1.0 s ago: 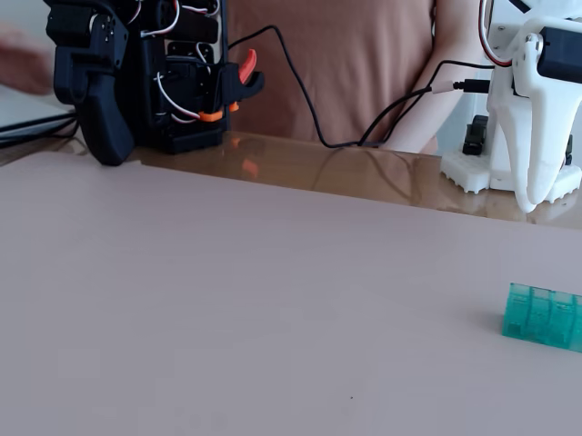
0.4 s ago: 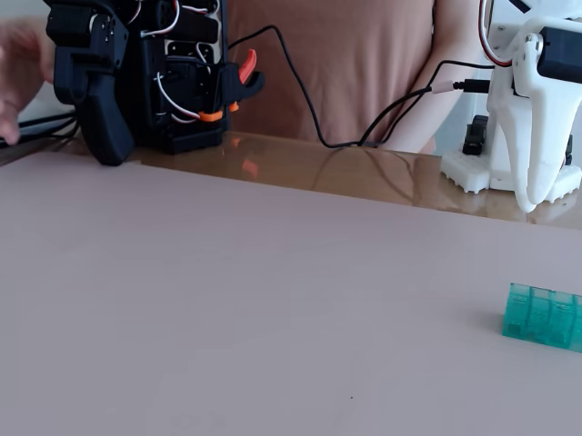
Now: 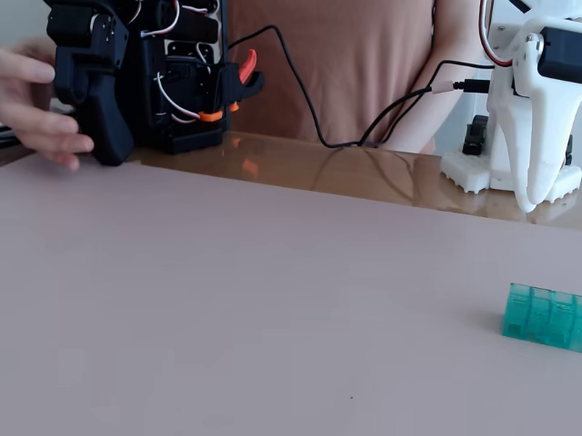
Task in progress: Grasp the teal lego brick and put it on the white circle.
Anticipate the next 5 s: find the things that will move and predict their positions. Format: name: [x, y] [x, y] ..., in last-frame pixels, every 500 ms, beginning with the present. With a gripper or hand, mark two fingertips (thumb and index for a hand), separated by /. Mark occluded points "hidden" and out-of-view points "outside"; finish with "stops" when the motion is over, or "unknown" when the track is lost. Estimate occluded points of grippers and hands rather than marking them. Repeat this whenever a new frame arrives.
teal lego brick: [547, 317] [547, 317] [547, 317] [547, 317] [547, 317] [545, 313] [544, 309] [550, 272] [577, 138] hidden hidden
white robot gripper: [527, 212]/[535, 203] [527, 212]/[535, 203] [533, 212]/[541, 203] [548, 188]/[557, 178] [553, 163]/[561, 151] [547, 199]/[557, 204] [537, 251]/[552, 276] [538, 260]/[554, 296] [571, 132]/[580, 143] outside outside
human hand: [65, 91]/[54, 74] [115, 95]/[90, 74] [153, 84]/[115, 97] [158, 52]/[113, 78] [122, 18]/[77, 54] [97, 42]/[67, 75] [77, 80]/[66, 108] [69, 90]/[72, 110] [107, 24]/[106, 36] [155, 96]/[127, 118] [170, 90]/[133, 110]

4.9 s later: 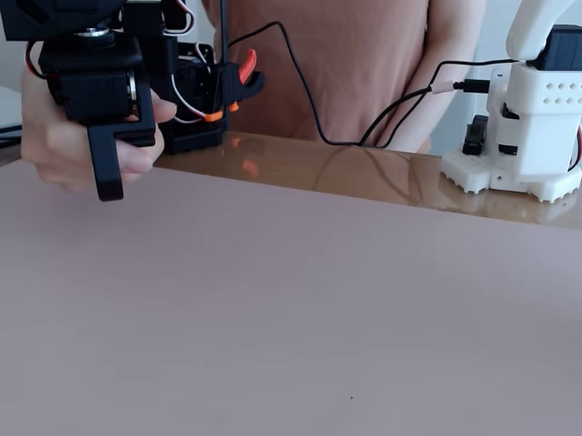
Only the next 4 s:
white robot gripper: outside outside outside [541, 69]/[552, 54] [516, 173]/[524, 163] [505, 206]/[513, 198] stops
human hand: [175, 111]/[136, 129] [157, 28]/[121, 53] outside [123, 13]/[88, 18] [143, 68]/[101, 80] [147, 89]/[106, 93] [130, 98]/[92, 83] [76, 78]/[40, 55] [44, 65]/[8, 38]

